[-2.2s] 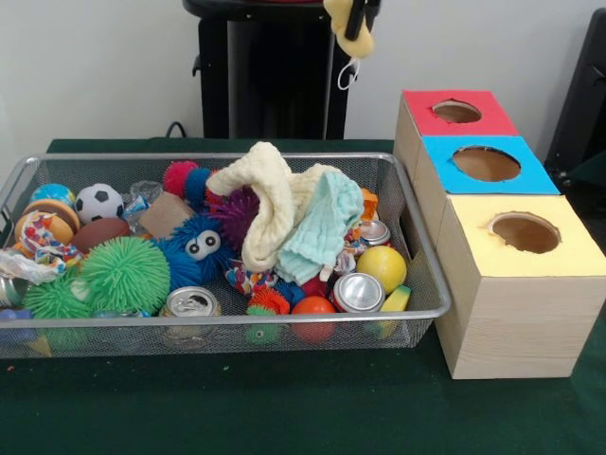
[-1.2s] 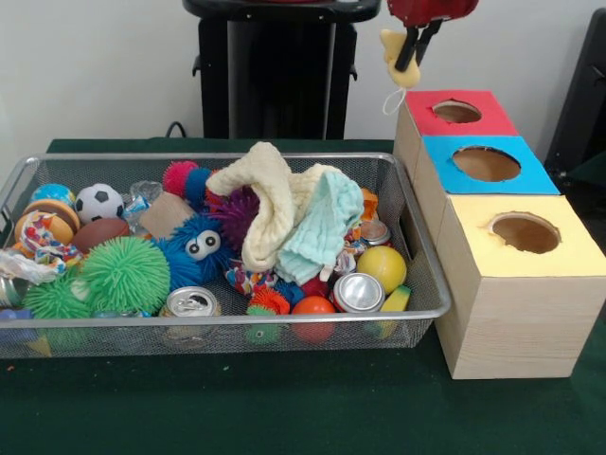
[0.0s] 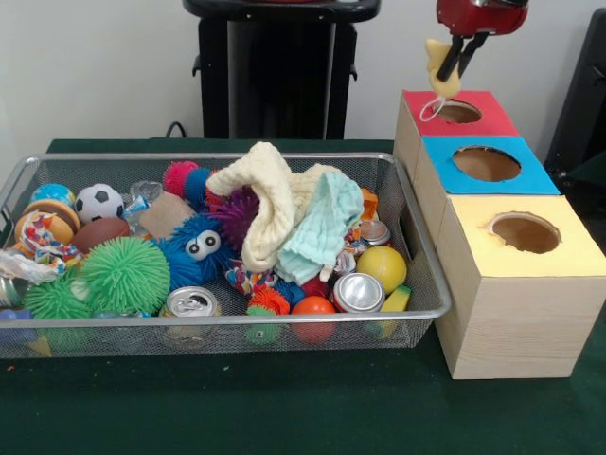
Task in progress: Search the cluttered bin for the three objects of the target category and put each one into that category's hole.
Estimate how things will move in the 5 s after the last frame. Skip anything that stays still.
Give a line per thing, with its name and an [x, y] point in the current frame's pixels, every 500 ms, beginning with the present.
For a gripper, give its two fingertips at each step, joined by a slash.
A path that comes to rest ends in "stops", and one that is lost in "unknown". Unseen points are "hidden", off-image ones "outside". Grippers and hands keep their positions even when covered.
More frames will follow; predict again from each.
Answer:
yellow sponge with string loop: [443, 68] [473, 70] [485, 59] [469, 52] [438, 51] [449, 49] [460, 49] [457, 63] [453, 80] [455, 88] [465, 84]
gripper: [447, 81]/[447, 81] [473, 82]/[473, 82] [492, 71]/[492, 71] [467, 55]/[466, 55] [438, 61]/[437, 61] [448, 60]/[447, 60] [461, 59]/[461, 59] [460, 71]/[459, 71] [454, 88]/[454, 88] [457, 97]/[457, 97] [467, 94]/[466, 94]

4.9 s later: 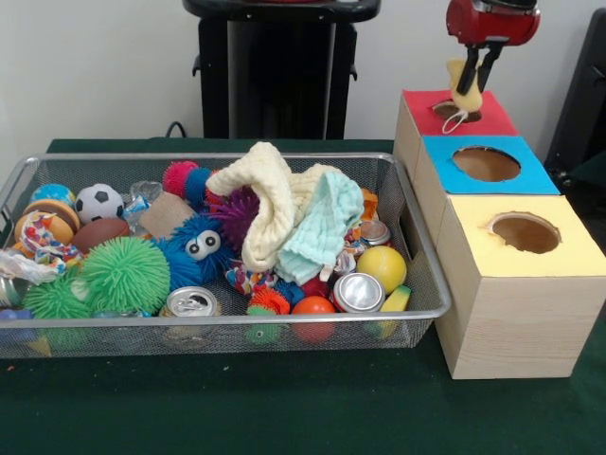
yellow sponge with string loop: [465, 85] [464, 74] [458, 63] [454, 60] [451, 66] [452, 69] [457, 71] [459, 71] [458, 72] [457, 74] [455, 78]
gripper: [464, 95]/[464, 95] [469, 86]/[469, 86] [461, 73]/[460, 73] [456, 68]/[455, 68] [453, 73]/[452, 73] [450, 79]/[450, 79] [459, 80]/[458, 80] [461, 82]/[460, 82] [460, 82]/[460, 82] [458, 85]/[458, 85] [456, 88]/[456, 88]

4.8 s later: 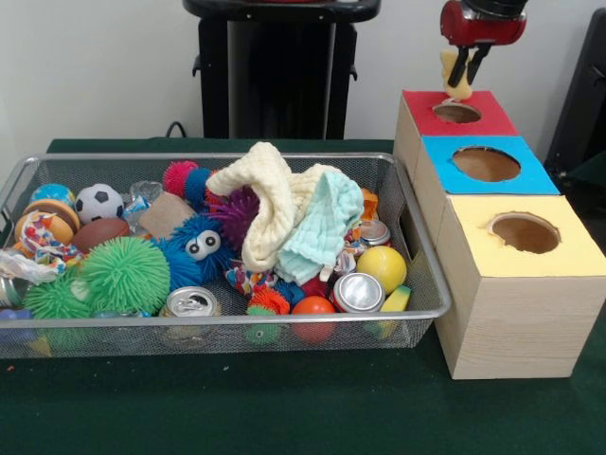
yellow sponge with string loop: [455, 75] [455, 84] [453, 95] [450, 103] [448, 108] [449, 110] [450, 111] stops
gripper: [456, 87]/[456, 87] [455, 94]/[455, 94] [453, 107]/[453, 107] [447, 118]/[446, 118] [445, 123]/[444, 123] [445, 126]/[445, 126] [446, 126]/[446, 126] [446, 126]/[446, 126] [454, 128]/[442, 129] [461, 128]/[439, 129] [461, 128]/[439, 129]

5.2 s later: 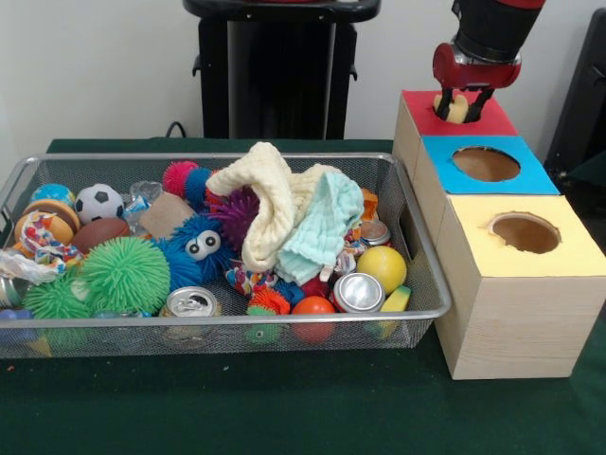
gripper: [461, 128]/[439, 129] [450, 128]/[450, 128] [450, 128]/[450, 128] [448, 129]/[448, 129] [447, 129]/[447, 129] [458, 128]/[441, 129] [461, 127]/[440, 128] [461, 127]/[440, 128] [461, 127]/[440, 128] [449, 128]/[449, 128] [450, 128]/[445, 128]

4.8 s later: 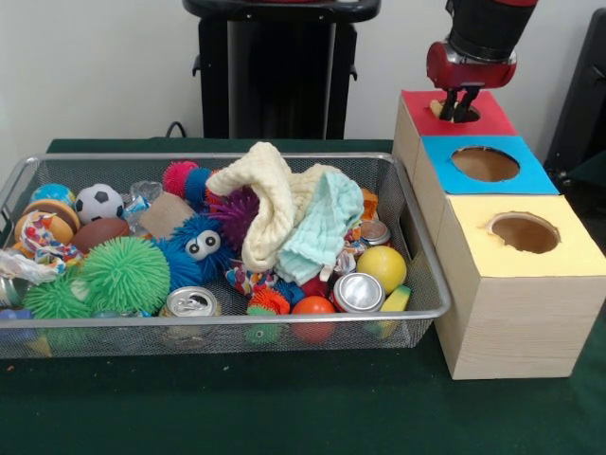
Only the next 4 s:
gripper: [447, 128]/[447, 128] [463, 127]/[443, 128] [462, 126]/[441, 128] [461, 127]/[441, 128] [461, 127]/[441, 128] [450, 128]/[450, 128] [446, 126]/[446, 126] [452, 93]/[452, 93] [459, 56]/[459, 56]

